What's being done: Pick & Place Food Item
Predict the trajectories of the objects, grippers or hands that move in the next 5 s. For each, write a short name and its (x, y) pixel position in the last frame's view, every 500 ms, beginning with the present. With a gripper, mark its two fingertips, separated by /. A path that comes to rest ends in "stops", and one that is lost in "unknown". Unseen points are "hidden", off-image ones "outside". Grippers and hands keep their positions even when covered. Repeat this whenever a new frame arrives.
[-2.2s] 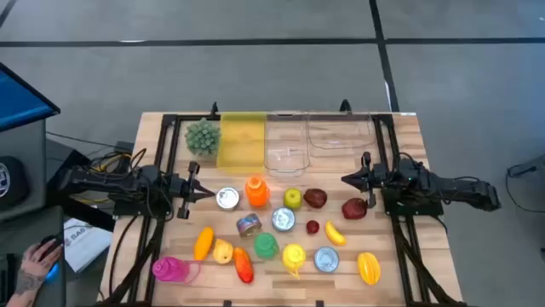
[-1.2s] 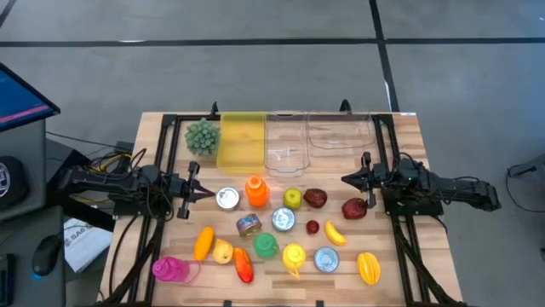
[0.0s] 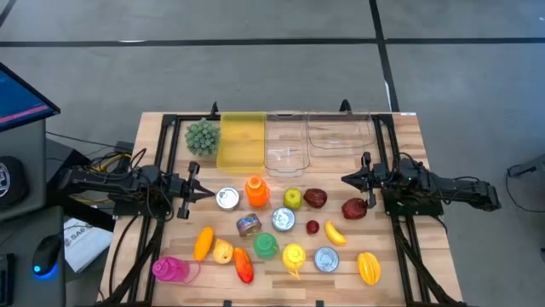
robot's left gripper: (215, 195)/(215, 195) (215, 195)/(215, 195) (215, 195)/(215, 195) (215, 195)/(215, 195) (215, 195)/(215, 195) (215, 195)/(215, 195) (215, 195)/(215, 195) (215, 195)/(215, 195) (215, 194)/(215, 194) (214, 192)/(214, 192) (220, 182)/(220, 182)

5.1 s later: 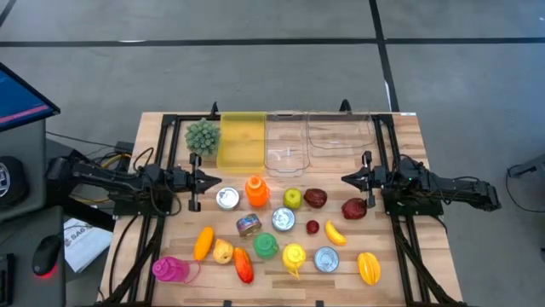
robot's left gripper: (222, 180)/(222, 180) (234, 174)/(234, 174) (246, 172)/(246, 172) (251, 170)/(251, 170) (250, 165)/(251, 173) (249, 160)/(252, 178) (253, 164)/(256, 182) (256, 169)/(258, 187) (255, 169)/(258, 187) (255, 172)/(257, 185) (256, 174)/(257, 183)

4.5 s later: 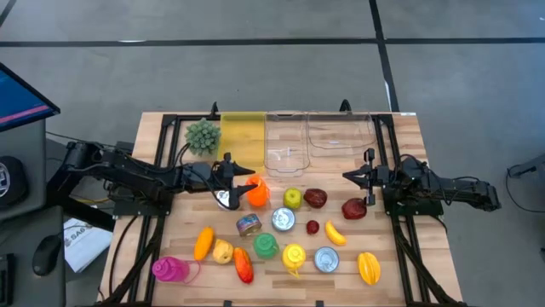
orange bottle: (256, 191) (257, 191) (257, 191) (257, 191) (260, 187) (252, 177) (246, 149) (240, 132) (235, 122) stops
robot's left gripper: (255, 172)/(257, 185) (256, 174)/(257, 183) (256, 177)/(257, 180) (256, 177)/(257, 180) (256, 172)/(256, 175) (249, 161)/(250, 164) (243, 134)/(244, 137) (232, 111)/(234, 113) (230, 104)/(233, 106) stops

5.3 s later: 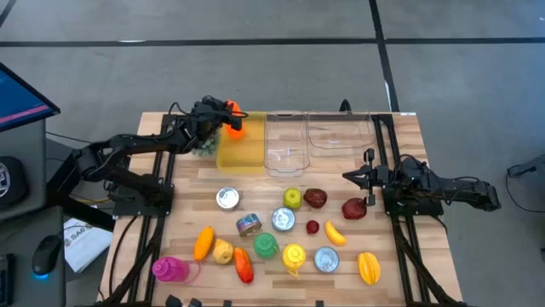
robot's left gripper: (229, 102)/(232, 104) (227, 102)/(234, 105) (228, 99)/(236, 103) (232, 97)/(239, 103) (251, 138)/(252, 142) (254, 163)/(254, 164) (253, 166)/(253, 166) (246, 164)/(246, 164) (242, 167)/(242, 167) stops

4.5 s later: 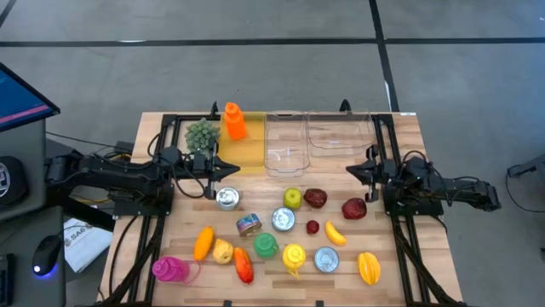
robot's left gripper: (240, 168)/(240, 168) (240, 168)/(240, 168) (240, 168)/(240, 168) (240, 168)/(240, 169) (231, 157)/(231, 157) (226, 156)/(226, 156) stops
robot's right gripper: (346, 168)/(346, 167) (345, 166)/(345, 166) (343, 162)/(343, 162) (333, 161)/(333, 161) (330, 160)/(330, 160) (326, 159)/(326, 159) (323, 165)/(323, 165) (322, 172)/(322, 172) (323, 172)/(323, 172) (323, 169)/(323, 169) (320, 167)/(320, 167)

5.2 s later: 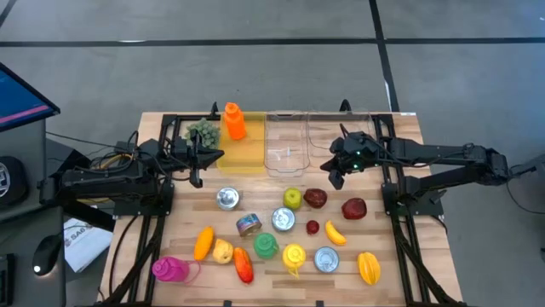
robot's right gripper: (320, 167)/(320, 167) (322, 170)/(322, 169) (322, 175)/(325, 166) (321, 177)/(326, 165) (317, 184)/(322, 172) (311, 193)/(317, 181) (310, 197)/(315, 184) (310, 197)/(316, 184) (310, 200)/(316, 187) (311, 205)/(316, 193) (315, 212)/(319, 200)

